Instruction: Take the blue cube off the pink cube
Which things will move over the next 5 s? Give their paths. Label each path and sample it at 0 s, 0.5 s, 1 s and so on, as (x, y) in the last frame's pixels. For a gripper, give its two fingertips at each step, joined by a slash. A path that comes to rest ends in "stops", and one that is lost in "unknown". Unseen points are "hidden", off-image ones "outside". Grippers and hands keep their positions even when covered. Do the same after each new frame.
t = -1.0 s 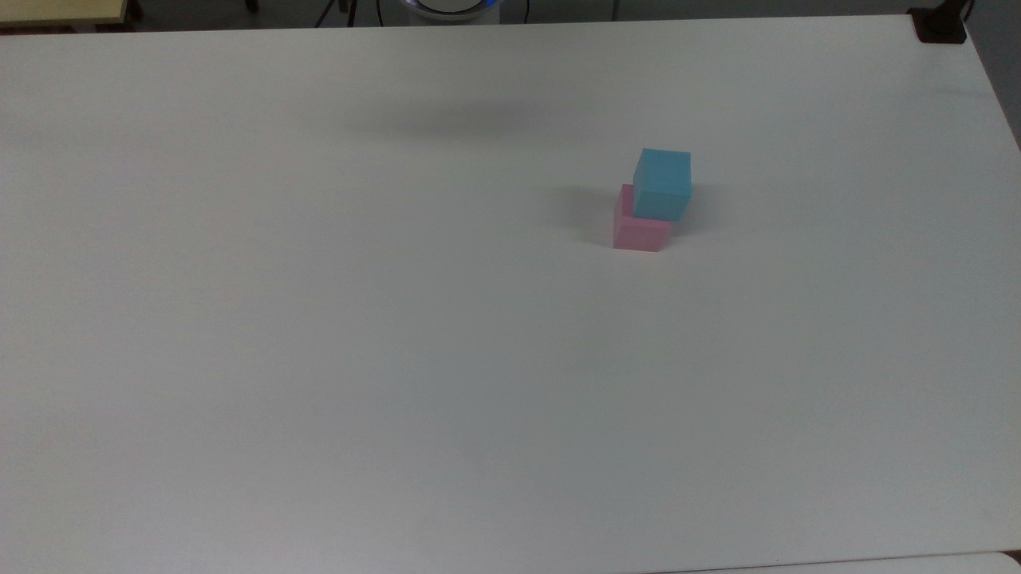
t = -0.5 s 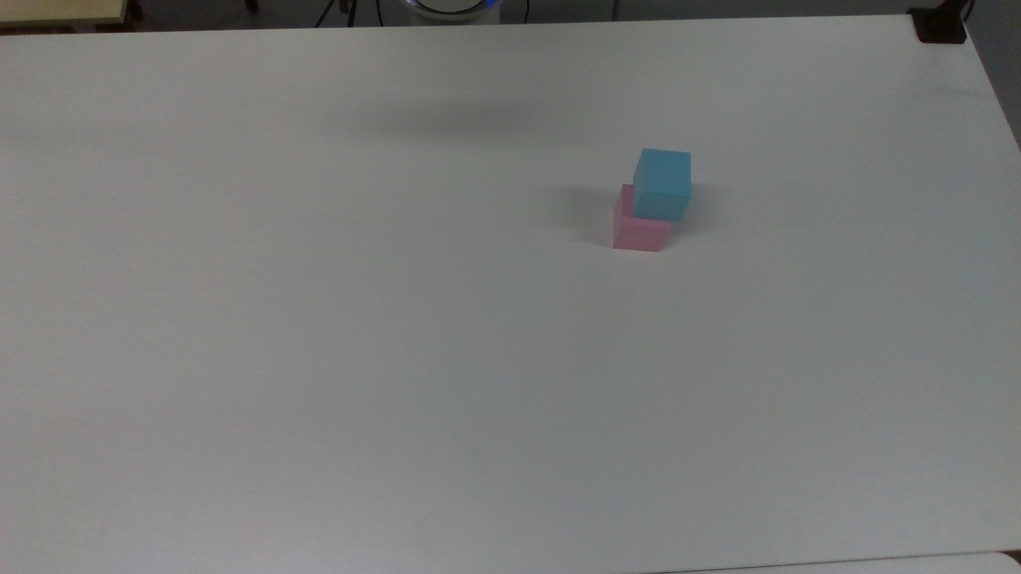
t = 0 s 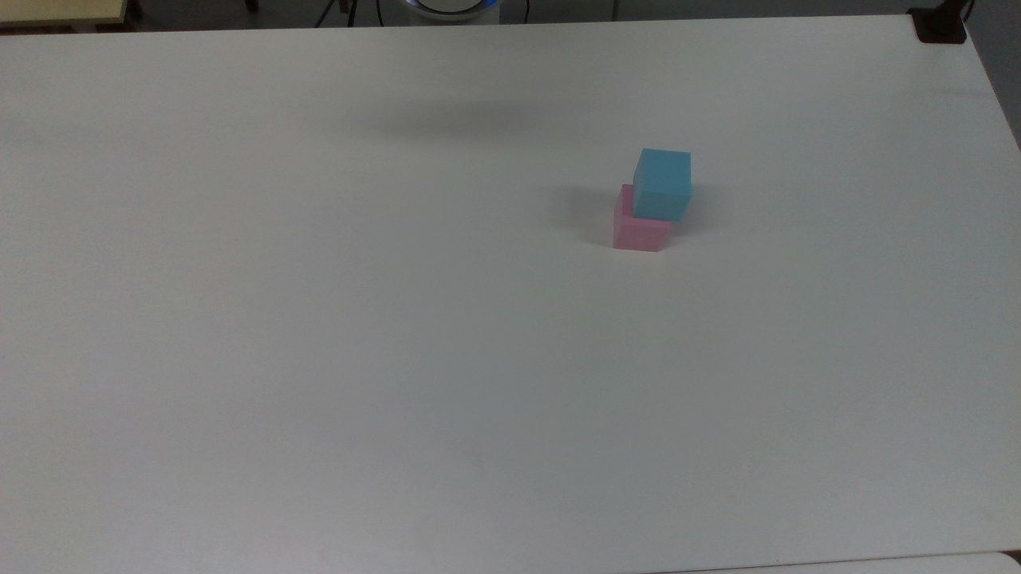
blue cube: (662, 183) (662, 183) (662, 183) (662, 183) (662, 183) (660, 183) (643, 181) (528, 201) (440, 228) (432, 244) (429, 250)
gripper: outside/(341, 7) outside/(341, 7) (368, 13)/(459, 13) (583, 77)/(665, 66) (642, 152)/(716, 147) (629, 175)/(694, 173) (640, 174)/(689, 172) (492, 201)/(543, 197) (411, 230)/(458, 225) (395, 246)/(462, 238) (341, 180)/(423, 178)

